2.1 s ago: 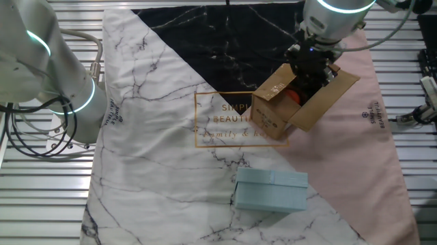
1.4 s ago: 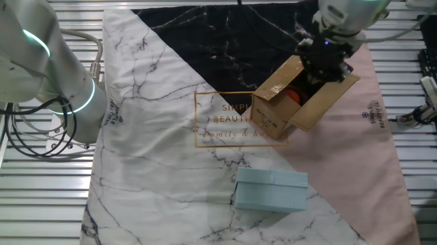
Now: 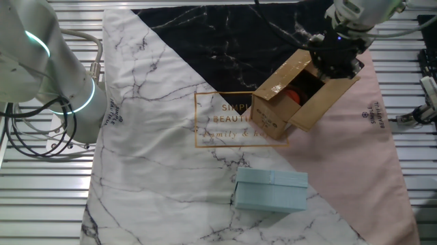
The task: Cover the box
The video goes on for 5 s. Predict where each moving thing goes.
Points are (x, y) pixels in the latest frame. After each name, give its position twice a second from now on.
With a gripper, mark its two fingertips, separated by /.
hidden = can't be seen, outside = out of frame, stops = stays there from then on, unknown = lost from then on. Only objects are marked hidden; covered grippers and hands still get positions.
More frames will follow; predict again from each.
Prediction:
gripper: (320, 77)/(320, 77) (320, 77)/(320, 77) (321, 77)/(321, 77) (321, 77)/(321, 77) (321, 77)/(321, 77) (323, 77)/(323, 77) (345, 80)/(345, 80) (347, 93)/(347, 93) (348, 99)/(348, 99) (351, 105)/(351, 105) (350, 108)/(350, 108)

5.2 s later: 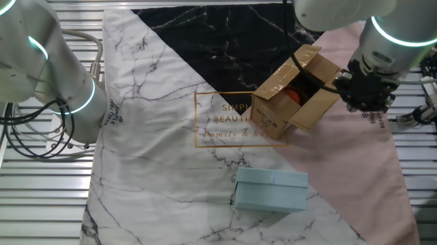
gripper: (350, 108)/(350, 108) (345, 109)/(345, 109) (341, 109)/(341, 109) (338, 108)/(338, 108) (336, 107)/(336, 107) (335, 104)/(335, 104) (329, 99)/(329, 99) (327, 92)/(327, 92) (319, 84)/(319, 84) (315, 79)/(315, 79) (314, 77)/(314, 77)

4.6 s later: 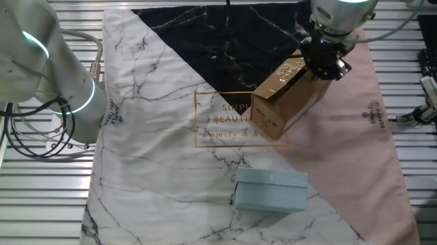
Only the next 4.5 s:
gripper: (315, 78)/(315, 78) (312, 77)/(312, 77) (310, 78)/(310, 78) (308, 82)/(308, 82) (307, 84)/(307, 84) (307, 84)/(307, 84) (308, 83)/(308, 83) (311, 75)/(311, 75) (313, 62)/(313, 62) (313, 60)/(313, 60)

